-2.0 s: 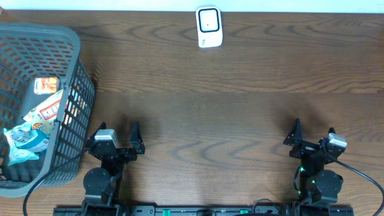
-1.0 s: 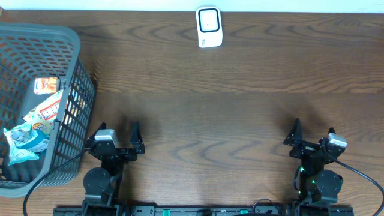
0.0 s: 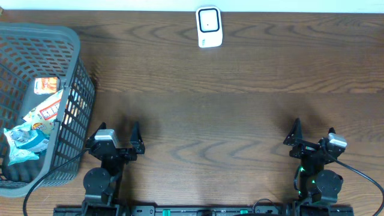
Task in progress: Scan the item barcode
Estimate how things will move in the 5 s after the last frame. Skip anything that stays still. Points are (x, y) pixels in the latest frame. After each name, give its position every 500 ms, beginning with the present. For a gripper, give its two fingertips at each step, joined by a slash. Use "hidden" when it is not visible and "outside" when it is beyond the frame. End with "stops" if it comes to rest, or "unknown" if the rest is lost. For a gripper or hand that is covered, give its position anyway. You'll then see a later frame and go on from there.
robot's left gripper: (106, 123)/(136, 123) (106, 123)/(136, 123) (106, 123)/(136, 123) (106, 123)/(136, 123) (111, 122)/(141, 124) (119, 115)/(150, 124) (114, 87)/(149, 92) (88, 69)/(124, 58) (19, 99)/(40, 62) (11, 140)/(5, 102) (24, 146)/(18, 115)

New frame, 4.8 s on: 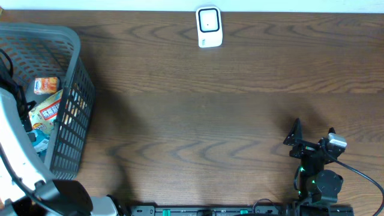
blue mouthwash bottle: (31, 140) (31, 140) (32, 140) (32, 140) (33, 139) (33, 135) (56, 122) (94, 103) (132, 84) (180, 103) (217, 116)
robot's left gripper: (19, 142)/(13, 108) (28, 151)/(20, 122) (34, 155)/(27, 126) (34, 155)/(30, 132) (25, 151)/(24, 140) (21, 146)/(22, 135) outside (24, 76)/(23, 62) (112, 79)/(119, 70) (172, 92)/(182, 87) (215, 104)/(225, 106)

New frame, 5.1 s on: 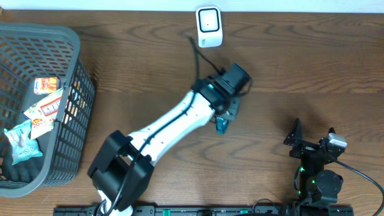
blue mouthwash bottle: (224, 119) (228, 113) stops
robot's left gripper: (220, 106)/(231, 110) (228, 102)/(238, 108) (224, 98)/(243, 109) (216, 89)/(244, 103) (129, 65)/(172, 70) outside/(9, 70) (30, 127)/(28, 93) (53, 127)/(52, 99) (56, 128)/(55, 102) (61, 126)/(60, 110) (58, 122)/(59, 120)

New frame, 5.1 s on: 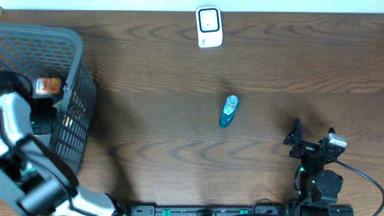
white and yellow snack bag: (50, 112) (32, 75) (76, 71) (159, 90) (192, 114) (192, 116) stops
robot's left gripper: (53, 121)/(53, 120) (3, 91)/(3, 89) (83, 75)/(84, 74) (156, 91)/(157, 91) (186, 107)/(187, 107) (187, 107)/(188, 107) (184, 116)/(185, 115) (167, 116)/(195, 111) (134, 85)/(168, 80) (7, 83)/(35, 48) outside

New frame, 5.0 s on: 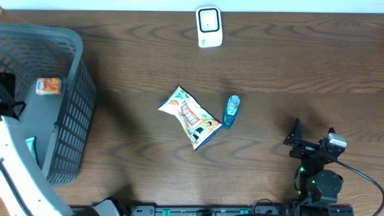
light teal wipes packet: (23, 159) hidden hidden hidden (23, 159) (23, 159) (23, 159) hidden hidden (37, 135) (37, 135)
robot's left gripper: outside outside/(16, 108) (1, 151)/(19, 127) (11, 155)/(27, 131) (22, 166)/(38, 148) (21, 163)/(33, 147) (29, 158)/(29, 157) (42, 133)/(43, 132) (44, 129)/(59, 112) (26, 122)/(51, 100) (13, 133)/(38, 111)

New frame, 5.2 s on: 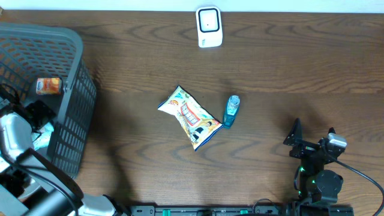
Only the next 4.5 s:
light teal wipes packet: (37, 135) (37, 134) (37, 133) hidden (117, 57) (188, 77) (197, 88) (206, 95) (210, 97) (210, 97)
robot's left gripper: (19, 134)/(45, 114) (35, 139)/(55, 123) (25, 127)/(38, 117) outside/(9, 64) (131, 56)/(143, 57) (188, 76)/(201, 78) (195, 88)/(207, 87) (197, 94)/(212, 93) (191, 82)/(207, 82) (99, 70)/(135, 64)

